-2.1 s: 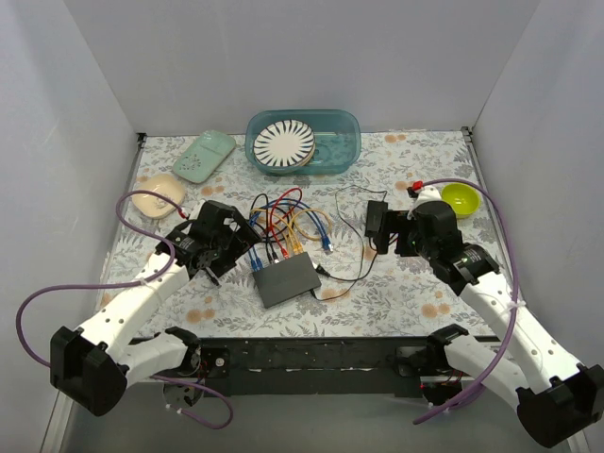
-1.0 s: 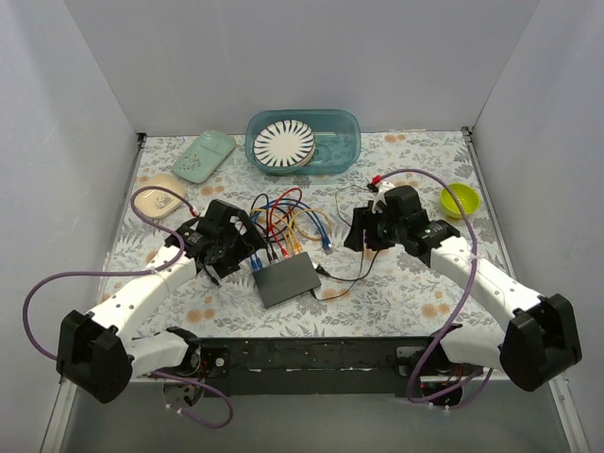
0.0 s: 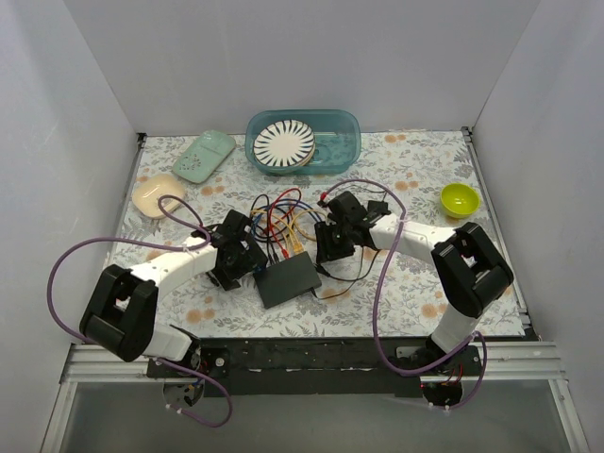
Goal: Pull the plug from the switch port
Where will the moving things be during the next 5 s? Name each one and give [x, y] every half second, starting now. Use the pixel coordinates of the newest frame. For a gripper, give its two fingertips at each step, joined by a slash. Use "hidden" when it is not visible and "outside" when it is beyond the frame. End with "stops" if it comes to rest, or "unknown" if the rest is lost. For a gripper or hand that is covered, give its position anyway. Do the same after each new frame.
dark grey network switch: [287, 279] [284, 290] [280, 296] stops
blue ethernet cable: [288, 229] [285, 237] [284, 241] stops
blue ethernet cable: [288, 229] [285, 237] [284, 241] stops
red ethernet cable: [284, 218] [283, 226] [282, 231] stops
yellow ethernet cable: [296, 227] [291, 236] [287, 240] stops
black ethernet cable: [255, 231] [251, 238] [248, 243] stops
robot's left gripper: [239, 285]/[263, 267] [249, 289]/[266, 274] [235, 277]/[257, 257] [260, 269]/[276, 257] [274, 301]/[290, 291] [276, 303]/[291, 292] [274, 303]/[289, 292] [274, 303]/[289, 292] [272, 304]/[287, 292] [274, 302]/[289, 290] [277, 299]/[292, 287]
robot's right gripper: [317, 261]/[327, 259] [310, 273]/[320, 269] [305, 263]/[317, 259] [334, 268]/[346, 264] [332, 267]/[346, 261] [332, 263]/[338, 261] [360, 261]/[363, 260] [318, 270]/[334, 259] [327, 269]/[329, 268] [357, 254]/[357, 254] [409, 228]/[415, 230]

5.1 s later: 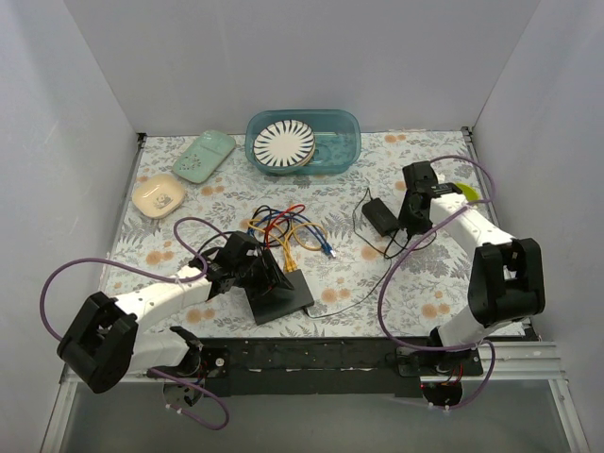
dark grey network switch: [279, 296] [279, 296] [279, 296] [279, 296] [277, 293] [276, 292] [276, 292] [274, 291] [272, 289] stops
blue ethernet cable: [284, 242] [284, 242] [284, 242] [283, 242] [278, 239] [276, 239] [276, 239] [274, 239] [269, 238] stops
blue ethernet cable: [284, 242] [284, 242] [284, 242] [283, 242] [278, 239] [276, 239] [276, 239] [274, 239] [269, 238] stops
red ethernet cable: [281, 232] [281, 232] [281, 232] [280, 232] [274, 229] [273, 228] [273, 228] [270, 228] [265, 226] stops
yellow ethernet cable: [287, 241] [287, 241] [287, 241] [285, 241] [280, 238] [278, 238] [277, 238] [275, 238] [271, 237] stops
black ethernet cable: [247, 243] [247, 243] [247, 243] [247, 243] [242, 243] [240, 243] [240, 243] [238, 243] [234, 242] stops
robot's left gripper: [276, 299]/[292, 287] [273, 299]/[289, 288] [270, 296]/[285, 284] [270, 298]/[283, 288] [271, 296]/[282, 287] [278, 285]/[280, 283] [278, 289]/[279, 288] [277, 291]/[279, 290] [276, 298]/[278, 297] [286, 304]/[288, 303] [286, 313]/[287, 312]
robot's right gripper: [404, 228]/[416, 231] [331, 258]/[341, 254] [325, 311]/[325, 311] [311, 310]/[311, 310] [318, 288]/[318, 288] [311, 290]/[320, 281] [304, 307]/[313, 297] [303, 300]/[305, 299] [297, 294]/[298, 293] stops

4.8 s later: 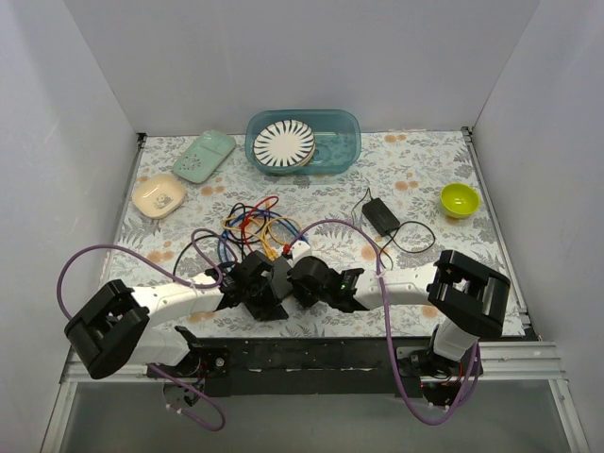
dark grey network switch: [270, 286] [271, 282] [270, 280] [270, 280] [270, 280] [270, 280] [272, 279] [295, 269] [287, 264] stops
blue ethernet cable: [262, 236] [269, 234] [269, 233] [269, 233] [269, 233] [269, 233] [268, 234] [257, 243] [236, 251] stops
blue ethernet cable: [263, 236] [269, 234] [269, 233] [269, 233] [269, 233] [269, 233] [268, 234] [257, 242] [237, 250] stops
red ethernet cable: [259, 224] [266, 220] [266, 219] [266, 219] [266, 219] [266, 219] [265, 219] [254, 225] [233, 236] [231, 240] [233, 244]
yellow ethernet cable: [265, 235] [271, 233] [272, 232] [272, 232] [272, 232] [272, 232] [271, 232] [265, 229] [238, 240] [234, 250] [232, 255]
black ethernet cable: [227, 242] [233, 238] [234, 237] [234, 237] [234, 237] [234, 237] [234, 239] [228, 263] [225, 278] [226, 282] [227, 283]
robot's left gripper: [285, 316]/[287, 314] [292, 309]/[293, 308] [293, 303]/[295, 301] [269, 292]/[271, 290] [244, 298]/[268, 279] [229, 277]/[241, 262] [236, 274]/[241, 268] [266, 288]/[270, 285] [294, 298]/[301, 294] [258, 236]/[265, 230] [260, 239]/[264, 237]
robot's right gripper: [296, 294]/[297, 293] [299, 299]/[300, 299] [310, 315]/[311, 315] [375, 267]/[377, 267] [348, 237]/[378, 237] [318, 273]/[318, 273] [300, 298]/[300, 298] [315, 278]/[315, 278] [310, 249]/[310, 249] [306, 282]/[306, 282] [298, 301]/[298, 301]

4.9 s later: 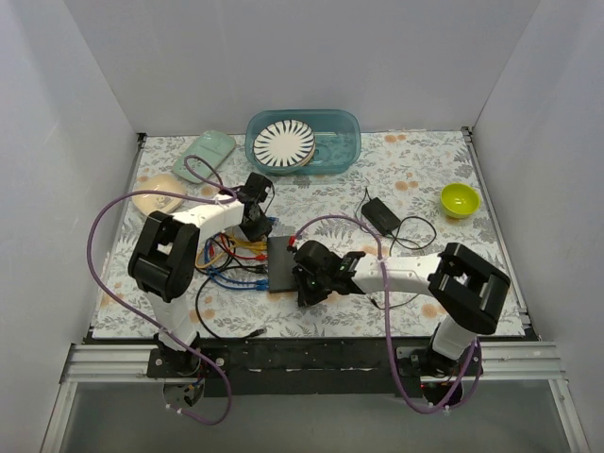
dark grey network switch: [287, 263] [293, 260] [305, 245] [273, 212] [272, 211] [283, 220] [305, 236] stops
blue ethernet cable: [235, 252] [238, 262] [255, 274] [244, 259] [244, 258] [261, 268] [287, 287] stops
blue ethernet cable: [236, 251] [239, 259] [254, 271] [244, 256] [243, 255] [261, 265] [286, 284] stops
red ethernet cable: [232, 243] [236, 250] [248, 257] [225, 247] [219, 245] [235, 259] [261, 285] stops
yellow ethernet cable: [232, 254] [232, 262] [249, 269] [233, 259] [232, 257] [253, 268] [284, 290] stops
black ethernet cable: [226, 282] [231, 292] [259, 298] [259, 270] [259, 268] [278, 278] [313, 297] stops
robot's left gripper: [259, 239]/[264, 236] [264, 244]/[267, 243] [284, 251]/[287, 249] [293, 255]/[299, 251] [236, 237]/[241, 231] [273, 251]/[276, 247] [273, 269]/[281, 262] [257, 259]/[281, 233] [297, 244]/[311, 232] [311, 237]/[320, 227] [310, 236]/[319, 227]
robot's right gripper: [299, 303]/[299, 303] [308, 286]/[308, 286] [324, 269]/[324, 269] [313, 214]/[313, 214] [319, 254]/[319, 254] [325, 252]/[325, 252] [339, 246]/[339, 246] [331, 241]/[351, 241] [333, 253]/[347, 254] [331, 264]/[343, 267] [323, 252]/[330, 256]

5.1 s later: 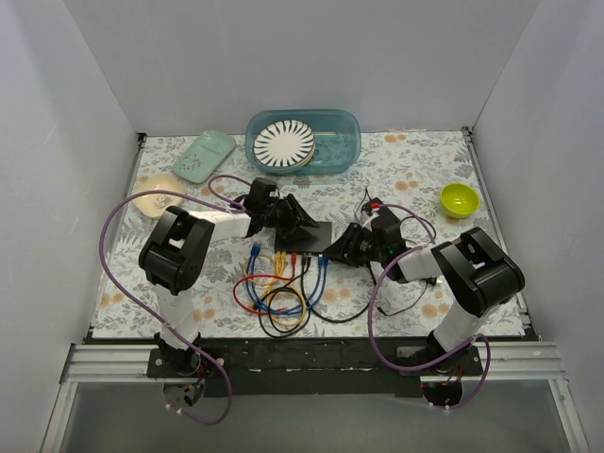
dark grey network switch: [304, 237] [300, 235] [295, 231] [293, 226] [293, 226] [293, 226] [293, 226] [293, 227] [294, 235] [294, 251] [294, 255]
blue ethernet cable: [287, 287] [285, 285] [282, 281] [282, 278] [282, 277] [282, 277] [282, 277] [282, 278] [285, 285] [289, 303] [291, 308]
blue ethernet cable: [286, 284] [284, 282] [280, 278] [280, 275] [280, 275] [280, 275] [280, 275] [281, 275] [283, 282] [288, 301] [289, 306]
red ethernet cable: [261, 285] [260, 283] [259, 281] [260, 279] [261, 279] [261, 279] [261, 279] [261, 280] [264, 287] [272, 310] [274, 316]
yellow ethernet cable: [283, 290] [281, 287] [278, 284] [279, 280] [279, 280] [279, 280] [279, 280] [280, 281] [282, 290] [287, 309] [289, 314]
black ethernet cable: [313, 297] [312, 296] [311, 294] [312, 290] [312, 290] [312, 290] [312, 290] [313, 290] [314, 296] [321, 314] [323, 319]
robot's left gripper: [310, 236]/[318, 227] [309, 235]/[317, 226] [308, 243]/[314, 235] [305, 248]/[312, 239] [295, 203]/[302, 194] [294, 224]/[300, 215] [289, 223]/[296, 214] [276, 201]/[283, 196] [282, 222]/[290, 216] [270, 232]/[281, 223] [302, 251]/[307, 246]
robot's right gripper: [324, 251]/[330, 255] [324, 252]/[328, 254] [320, 246]/[322, 247] [321, 237]/[325, 239] [326, 238]/[332, 241] [314, 231]/[322, 236] [322, 242]/[330, 246] [333, 243]/[341, 246] [338, 249]/[347, 251] [333, 254]/[343, 256] [326, 270]/[335, 271]

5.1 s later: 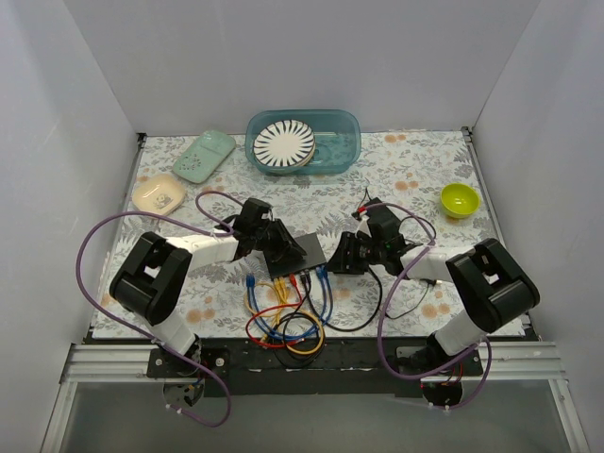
robot's left gripper: [302, 257]/[306, 253] [300, 262]/[304, 258] [301, 263]/[305, 259] [305, 267]/[309, 263] [312, 274]/[316, 270] [314, 271]/[318, 267] [310, 266]/[314, 261] [308, 259]/[313, 252] [297, 254]/[302, 247] [293, 256]/[299, 249] [293, 257]/[299, 250]
robot's right gripper: [324, 268]/[333, 270] [318, 263]/[325, 266] [320, 265]/[324, 266] [322, 266]/[323, 266] [322, 267]/[323, 267] [328, 280]/[328, 280] [361, 270]/[362, 270] [338, 264]/[359, 264] [319, 275]/[328, 276] [316, 269]/[323, 273] [318, 267]/[323, 270]

